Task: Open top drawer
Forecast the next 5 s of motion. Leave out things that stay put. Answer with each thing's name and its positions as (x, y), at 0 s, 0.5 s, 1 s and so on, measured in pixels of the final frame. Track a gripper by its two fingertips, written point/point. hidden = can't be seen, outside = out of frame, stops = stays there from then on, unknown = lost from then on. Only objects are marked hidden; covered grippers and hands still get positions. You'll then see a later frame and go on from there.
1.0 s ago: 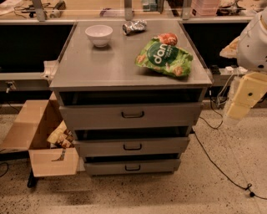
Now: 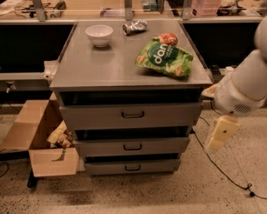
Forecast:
gray drawer with black handle: (131, 110) (131, 110) (131, 110) (131, 110) (131, 110) (131, 110) (131, 110) (132, 112) (132, 117) (133, 125) (133, 125)
robot gripper: (202, 93)/(209, 152) (185, 112)/(195, 163) (175, 115)/(184, 163) (172, 111)/(183, 158) (166, 104)/(181, 148) (162, 101)/(178, 142) (157, 99)/(173, 138) (158, 103)/(169, 134) (160, 114)/(164, 128) (163, 130)/(166, 140) (163, 130)/(166, 139)

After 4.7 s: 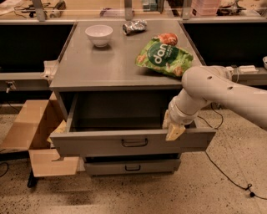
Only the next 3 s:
robot gripper: (164, 131)/(166, 140) (163, 130)/(166, 139) (161, 120)/(169, 143) (158, 110)/(172, 148) (157, 109)/(174, 155) (158, 119)/(170, 153) (159, 129)/(165, 150)

